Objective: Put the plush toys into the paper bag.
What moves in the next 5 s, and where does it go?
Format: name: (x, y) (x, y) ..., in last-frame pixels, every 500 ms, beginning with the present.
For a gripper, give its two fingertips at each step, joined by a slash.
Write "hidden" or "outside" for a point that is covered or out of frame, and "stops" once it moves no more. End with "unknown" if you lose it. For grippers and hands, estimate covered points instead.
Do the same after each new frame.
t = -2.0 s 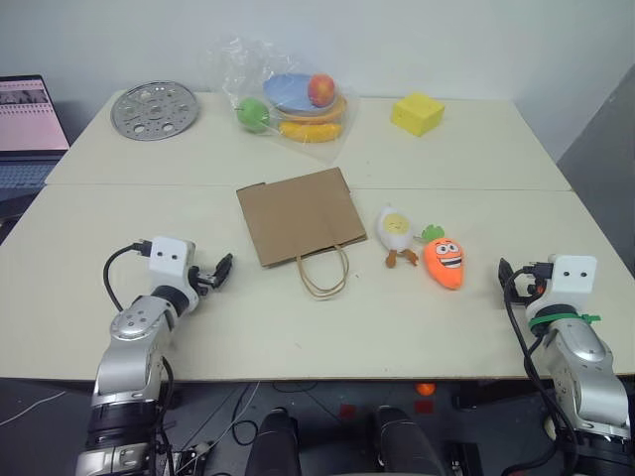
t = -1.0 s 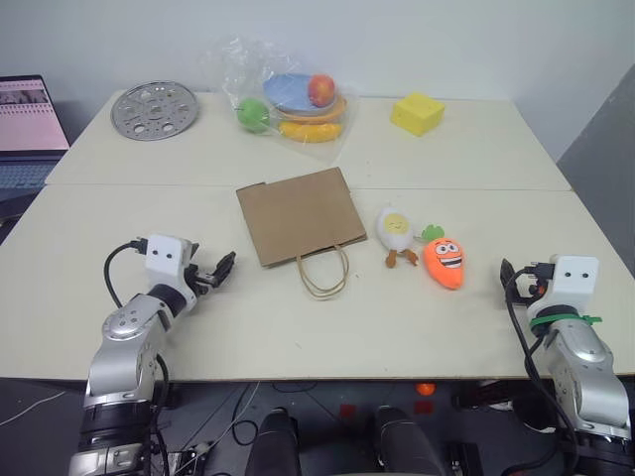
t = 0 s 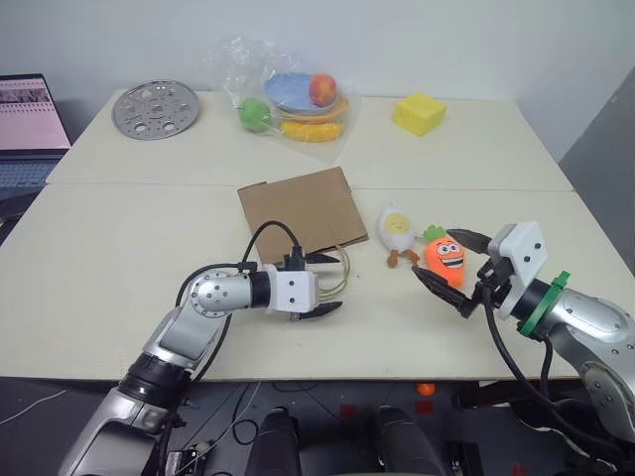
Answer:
brown paper bag: (302, 218) (302, 218) (303, 217) (301, 213) (299, 211) (293, 204) (285, 183) (291, 197) (289, 191) stops
left gripper: (340, 260)/(343, 302) (332, 285)/(332, 293) (313, 249)/(319, 256) (309, 206)/(314, 212) (307, 179)/(310, 185) (271, 92)/(274, 98) (245, 24)/(250, 31) (273, 79)/(277, 85) (282, 95)/(286, 101) (284, 100)/(288, 106) (284, 102)/(288, 108)
right gripper: (412, 268)/(446, 231) (411, 270)/(447, 237) (403, 262)/(439, 229) (357, 246)/(379, 229) (312, 233)/(324, 221) (305, 241)/(316, 231) (305, 241)/(316, 230) (305, 238)/(318, 228) (342, 217)/(376, 197) (378, 222)/(409, 208) (390, 231)/(404, 225)

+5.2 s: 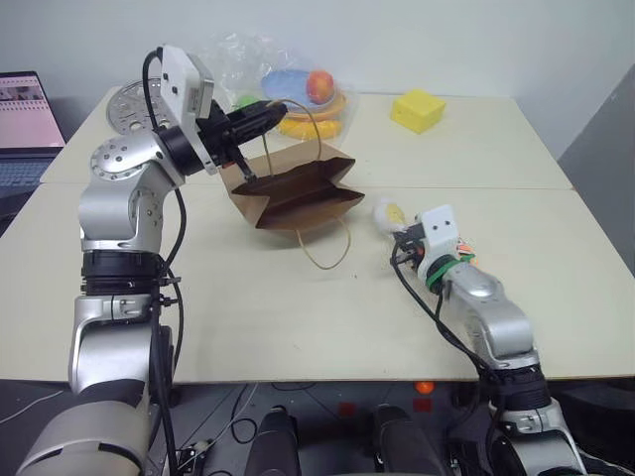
white egg plush toy: (393, 222) (356, 206) (304, 199) (279, 192) (293, 213) stops
orange carrot plush toy: (443, 259) (443, 259) hidden (443, 259) (443, 259) (443, 259) (442, 257) (437, 248) (392, 226) (322, 198) (314, 196)
left gripper: (284, 103)/(288, 109) (286, 105)/(290, 110) (296, 104)/(300, 110) (303, 102)/(306, 108) (300, 107)/(304, 113) (297, 113)/(301, 119) (299, 116)/(302, 122) stops
right gripper: (395, 235)/(402, 231) (364, 221)/(375, 211) (312, 209)/(321, 200) (282, 198)/(292, 189) (284, 202)/(310, 184) (386, 242)/(420, 230) (436, 272)/(465, 266) (442, 271)/(459, 266) (406, 246)/(416, 239) (339, 214)/(348, 203) (338, 224)/(355, 208)

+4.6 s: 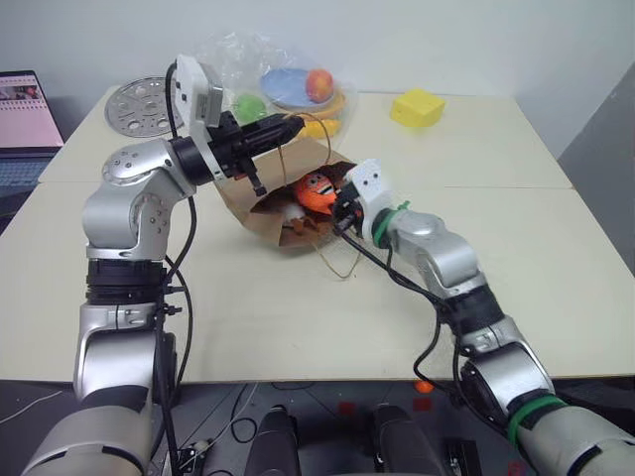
brown paper bag: (292, 194) (291, 195) (290, 196) (292, 197) (301, 190) (310, 203) (322, 213) (335, 221) (340, 224) stops
orange carrot plush toy: (314, 192) (315, 197) (316, 201) (318, 201) (327, 184) hidden hidden hidden (351, 209) stops
left gripper: (302, 117)/(305, 123) (302, 121)/(305, 127) (302, 125)/(306, 131) (303, 125)/(307, 131) (300, 119)/(304, 125) (305, 116)/(309, 122) (308, 130)/(317, 141) (310, 148)/(325, 165) (289, 171)/(316, 197) (283, 189)/(310, 224) (285, 197)/(314, 232)
right gripper: (328, 206)/(337, 195) (340, 228)/(359, 212) (351, 250)/(381, 228) (347, 252)/(361, 244) (355, 199)/(361, 194) (352, 168)/(357, 163) (356, 169)/(367, 163) (363, 175)/(382, 168) (369, 173)/(405, 159) (386, 167)/(421, 143) (404, 222)/(437, 189)

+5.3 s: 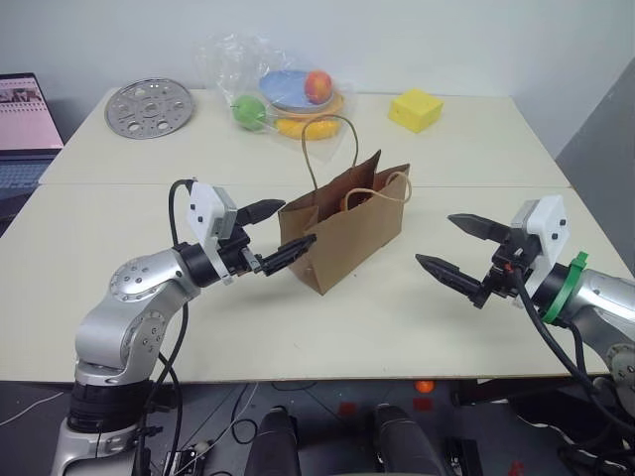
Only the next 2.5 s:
brown paper bag: (340, 224) (344, 224) (349, 223) (362, 234) (370, 256) (368, 255)
orange carrot plush toy: (353, 209) (356, 209) hidden hidden (377, 247) (375, 245)
left gripper: (286, 202)/(316, 237) (291, 206)/(322, 238) (303, 223)/(308, 228) (307, 222)/(312, 227) (300, 224)/(302, 237) (228, 199)/(237, 238)
right gripper: (415, 256)/(447, 217) (389, 260)/(419, 215) (389, 259)/(418, 214) (426, 236)/(454, 189) (445, 252)/(465, 203) (465, 254)/(487, 212)

